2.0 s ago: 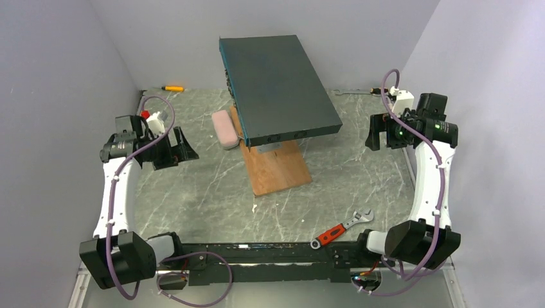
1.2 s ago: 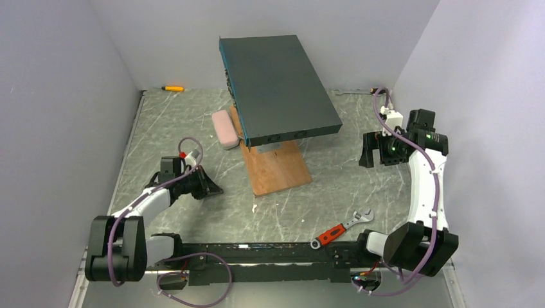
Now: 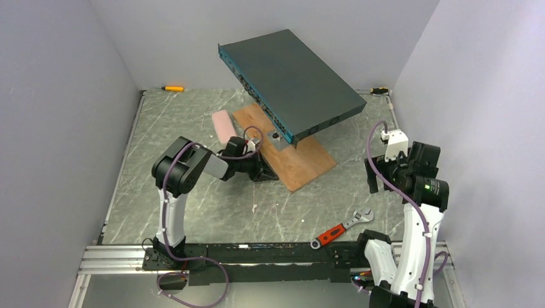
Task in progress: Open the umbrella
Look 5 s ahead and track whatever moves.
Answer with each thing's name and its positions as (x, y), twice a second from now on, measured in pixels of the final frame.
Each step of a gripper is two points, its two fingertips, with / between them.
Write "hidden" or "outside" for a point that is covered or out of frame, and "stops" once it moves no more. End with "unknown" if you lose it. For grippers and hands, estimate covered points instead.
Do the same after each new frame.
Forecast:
network switch on wooden stand: (290, 102) (292, 101) (293, 101) (293, 100) (293, 100) (293, 100) (299, 95) (308, 88) (321, 81) (340, 76) (340, 76)
robot's left gripper: (278, 178)/(278, 178) (286, 175)/(286, 175) (266, 157)/(266, 157) (226, 141)/(226, 141) (198, 141)/(198, 141) (188, 142)/(188, 142) (187, 140)/(187, 140) (187, 141)/(187, 141) (187, 142)/(187, 142) (187, 143)/(188, 143) (189, 139)/(206, 136)
robot's right gripper: (369, 180)/(397, 173) (364, 197)/(390, 188) (349, 195)/(367, 179) (318, 211)/(321, 190) (284, 192)/(284, 191) (290, 188)/(290, 188) (287, 169)/(287, 168) (290, 151)/(291, 150) (315, 143)/(315, 142) (399, 148)/(399, 148) (365, 149)/(368, 143)

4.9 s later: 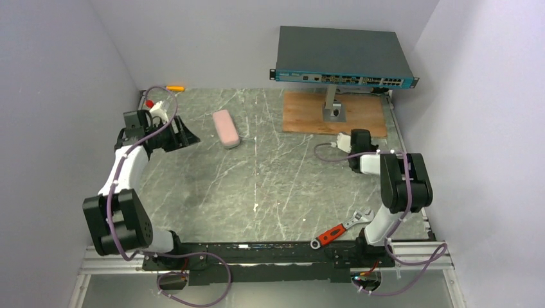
pink umbrella case: (226, 129) (226, 129) (242, 142) (262, 157) (271, 170) (273, 175) (275, 180) (282, 182) (289, 183) (293, 182) (295, 181)
robot's left gripper: (187, 143)/(200, 140) (207, 124)/(225, 122) (220, 129)/(234, 126) (250, 151)/(260, 153) (264, 168)/(274, 180) (220, 148)/(236, 161) (208, 165)/(226, 174) (220, 175)/(229, 183) (252, 197)/(255, 202) (271, 201)/(271, 202) (279, 193)/(279, 193)
robot's right gripper: (377, 150)/(378, 150) (340, 156)/(357, 138) (332, 145)/(356, 128) (329, 157)/(350, 139) (326, 178)/(341, 156) (309, 190)/(307, 165) (292, 184)/(282, 162) (289, 183)/(285, 164) (303, 190)/(305, 171) (302, 190)/(308, 174) (302, 190)/(308, 175)

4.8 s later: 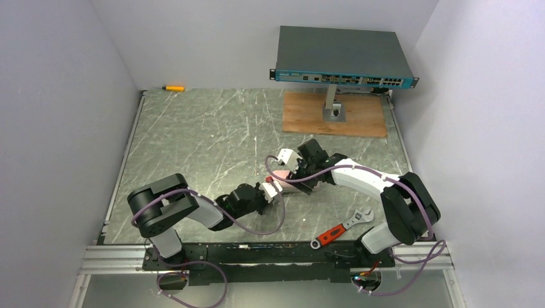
robot's left gripper: (276, 195)/(276, 196) (281, 191)/(281, 192) (275, 188)/(275, 188) (262, 179)/(262, 179) (268, 187)/(270, 191) (270, 189)/(272, 193) (270, 184)/(273, 191) (273, 188)/(273, 188) (270, 184)/(270, 184) (271, 177)/(271, 177) (271, 191)/(271, 191)
robot's right gripper: (302, 190)/(308, 175) (301, 189)/(308, 175) (302, 189)/(309, 175) (302, 189)/(308, 175) (303, 189)/(308, 175) (305, 189)/(308, 175) (306, 189)/(308, 175) (307, 189)/(309, 175) (308, 188)/(309, 175) (307, 186)/(305, 173) (306, 186)/(302, 165)

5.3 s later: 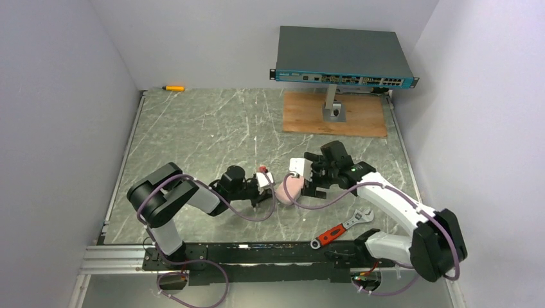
pink umbrella case: (295, 185) (296, 181) (299, 180) (296, 180) (292, 180) (289, 180) (293, 180) (296, 182) (295, 181) (295, 177) (303, 176)
robot's left gripper: (276, 195)/(276, 195) (281, 196)/(281, 196) (286, 197)/(286, 197) (287, 198)/(287, 198) (279, 185)/(279, 185) (275, 182)/(275, 182) (284, 190)/(284, 190) (284, 190)/(284, 190) (266, 174)/(266, 174) (270, 184)/(270, 184) (282, 190)/(282, 190)
robot's right gripper: (309, 191)/(312, 167) (308, 182)/(325, 171) (300, 177)/(316, 179) (302, 184)/(303, 184) (298, 183)/(299, 183) (294, 182)/(294, 182) (290, 177)/(305, 172) (296, 184)/(302, 182) (294, 185)/(300, 181) (290, 175)/(302, 166) (314, 170)/(335, 173)

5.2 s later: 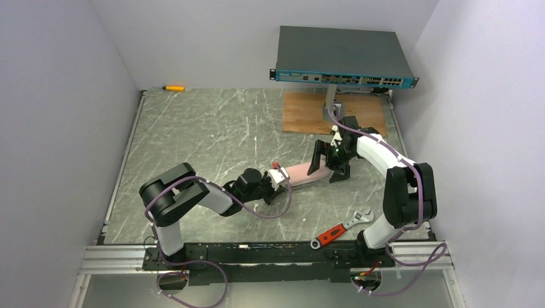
robot's left gripper: (285, 190)/(285, 190) (289, 195)/(289, 195) (283, 193)/(283, 193) (278, 194)/(281, 200) (282, 190)/(289, 197) (286, 187)/(286, 187) (279, 188)/(279, 188) (285, 185)/(293, 190) (289, 184)/(289, 184) (278, 180)/(278, 180) (275, 183)/(275, 183)
robot's right gripper: (309, 173)/(329, 181) (300, 172)/(318, 185) (308, 176)/(309, 177) (308, 176)/(309, 177) (306, 176)/(307, 177) (308, 173)/(309, 174) (308, 172)/(309, 173) (308, 172)/(309, 173) (309, 171)/(310, 172) (307, 172)/(308, 174) (303, 175)/(304, 176)

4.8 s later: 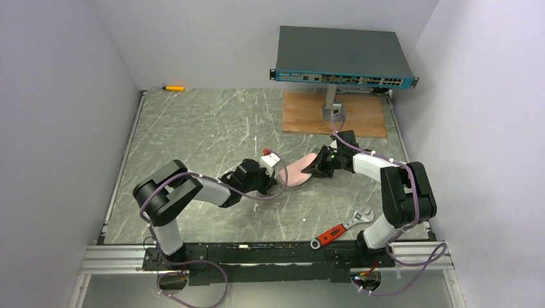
pink umbrella case: (299, 170) (295, 176) (291, 180) (286, 189) (284, 191) (284, 191) (281, 189) (277, 186) stops
robot's left gripper: (276, 181)/(276, 181) (274, 191)/(274, 191) (270, 188)/(270, 188) (274, 182)/(274, 182) (266, 161)/(274, 176) (244, 149)/(257, 169) (248, 159)/(258, 179) (249, 172)/(263, 185) (244, 177)/(252, 182) (248, 174)/(255, 179) (248, 173)/(255, 177)
robot's right gripper: (305, 174)/(306, 175) (300, 179)/(301, 179) (297, 183)/(299, 183) (289, 195)/(290, 195) (292, 191)/(295, 192) (287, 186)/(295, 188) (270, 173)/(278, 175) (260, 168)/(273, 170) (282, 162)/(292, 151) (293, 191)/(286, 167) (293, 199)/(279, 182)

